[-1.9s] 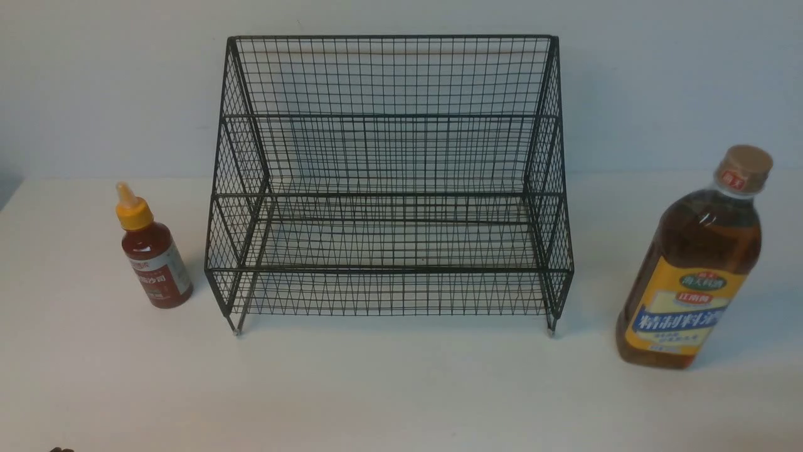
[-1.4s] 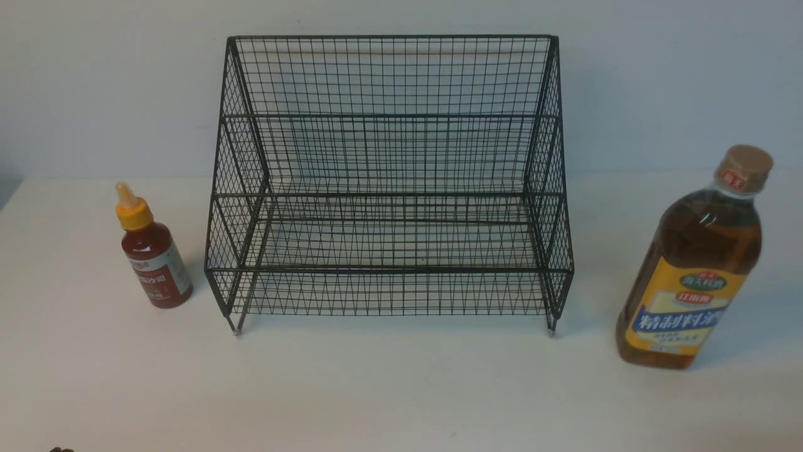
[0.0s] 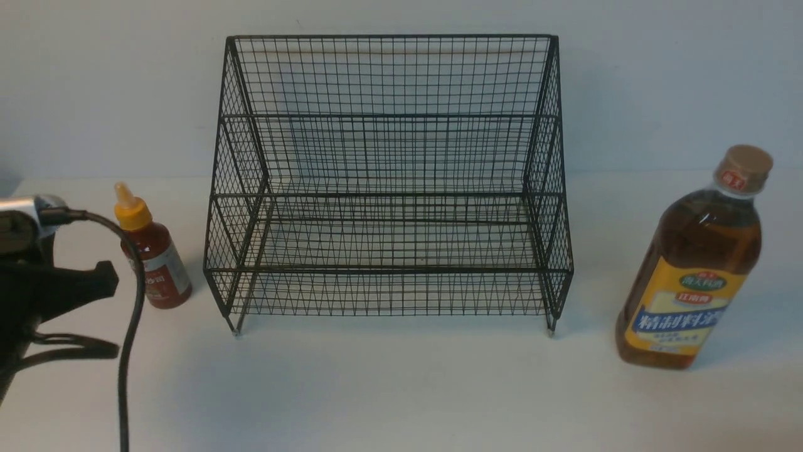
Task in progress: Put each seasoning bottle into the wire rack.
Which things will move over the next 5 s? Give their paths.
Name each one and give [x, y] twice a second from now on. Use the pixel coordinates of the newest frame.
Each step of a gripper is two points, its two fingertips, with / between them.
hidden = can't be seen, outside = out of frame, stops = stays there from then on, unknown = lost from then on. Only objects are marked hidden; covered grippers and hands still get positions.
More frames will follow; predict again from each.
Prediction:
small red sauce bottle with yellow cap: [154, 251] [154, 251] [154, 251] [154, 251] [134, 253] [106, 214] [155, 162] [228, 183] [292, 222] [301, 243] [302, 246]
robot's left gripper: [40, 224]/[41, 224] [86, 157]/[97, 156] [59, 178]/[116, 169] [88, 189]/[144, 183] [94, 192]/[121, 189] [77, 149]/[109, 149] [64, 39]/[102, 41] [255, 108]/[284, 113] [274, 148]/[301, 154] [277, 169]/[316, 178] [238, 127]/[281, 139]

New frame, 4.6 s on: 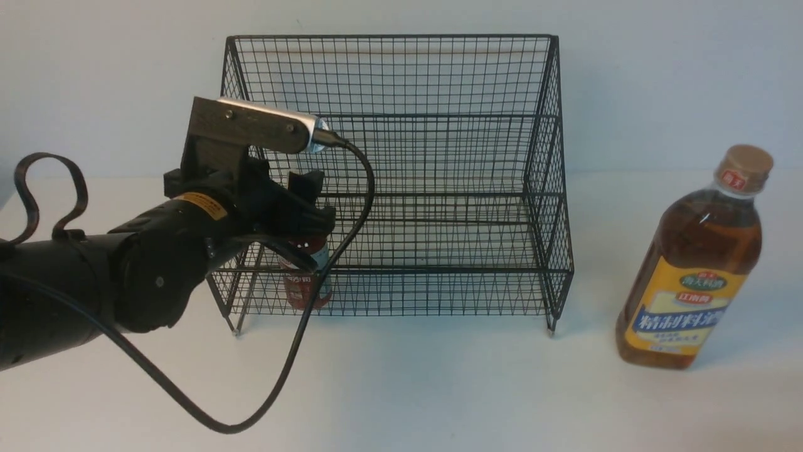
robot's left gripper: [275, 170]/[319, 181] [227, 130]/[256, 139] [75, 147]/[76, 147] [2, 159]/[4, 159] [24, 423]/[25, 424] outside stops
robot's right gripper: outside outside outside outside outside outside outside outside outside outside [692, 161]/[748, 157]

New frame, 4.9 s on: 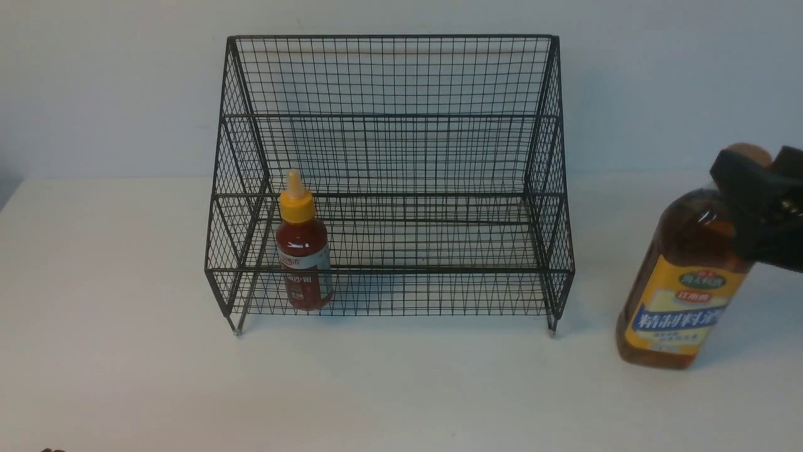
large cooking wine bottle with yellow label: [694, 265] [690, 260] [713, 213] [677, 115] [579, 51] [530, 85] [522, 143] [513, 153] stops
robot's right gripper: [714, 161]/[762, 159] [680, 153]/[740, 149] [687, 144]/[722, 140] outside outside outside [490, 40]/[522, 38] [477, 49]/[513, 48] outside outside outside

